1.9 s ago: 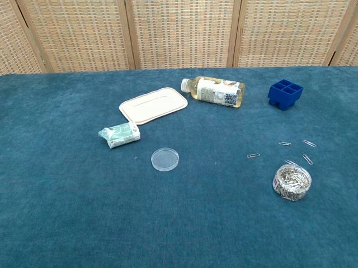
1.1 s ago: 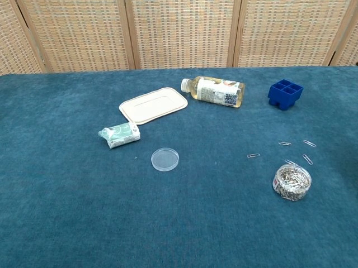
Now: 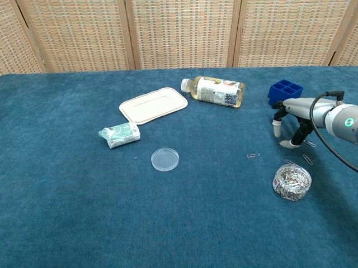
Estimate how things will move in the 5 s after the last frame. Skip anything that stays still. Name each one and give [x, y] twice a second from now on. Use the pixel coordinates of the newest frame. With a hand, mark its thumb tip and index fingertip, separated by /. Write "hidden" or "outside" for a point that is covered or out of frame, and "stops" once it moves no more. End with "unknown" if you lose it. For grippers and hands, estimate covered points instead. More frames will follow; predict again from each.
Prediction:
silver paper clip: [285, 143] [285, 143] [284, 144] [285, 144] [281, 140] [280, 145] [284, 166] [294, 171] [298, 174] [293, 178] [293, 178]
right robot hand: [281, 143]/[277, 136] [284, 146]/[281, 140] [284, 147]/[282, 142] [283, 146]/[284, 143] [280, 142]/[282, 138] [279, 147]/[281, 143] [283, 168]/[285, 164] [292, 174]/[294, 170] [296, 176]/[298, 173] [299, 176]/[283, 164] [302, 158]/[287, 144]

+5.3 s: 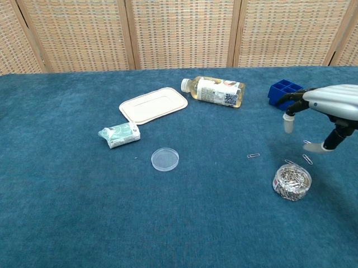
silver paper clip: [310, 143] [310, 143] [310, 143] [310, 143] [310, 143] [310, 143] [309, 141] [301, 138] [288, 147] [287, 167] [293, 173]
right robot hand: [304, 147]/[289, 132] [312, 147]/[301, 135] [315, 145]/[308, 135] [308, 144]/[303, 135] [311, 145]/[308, 137] [311, 146]/[309, 140] [309, 143]/[308, 139] [300, 140]/[300, 136] [286, 149]/[286, 145] [287, 169]/[286, 166] [293, 176]/[292, 172]

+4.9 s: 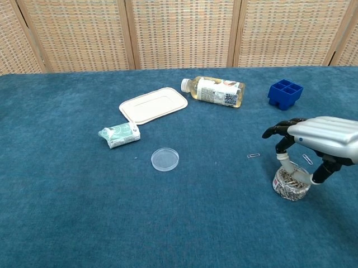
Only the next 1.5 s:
right robot hand: [293, 175]/[291, 171] [296, 176]/[294, 173] [297, 176]/[280, 163] [342, 151]/[308, 117]

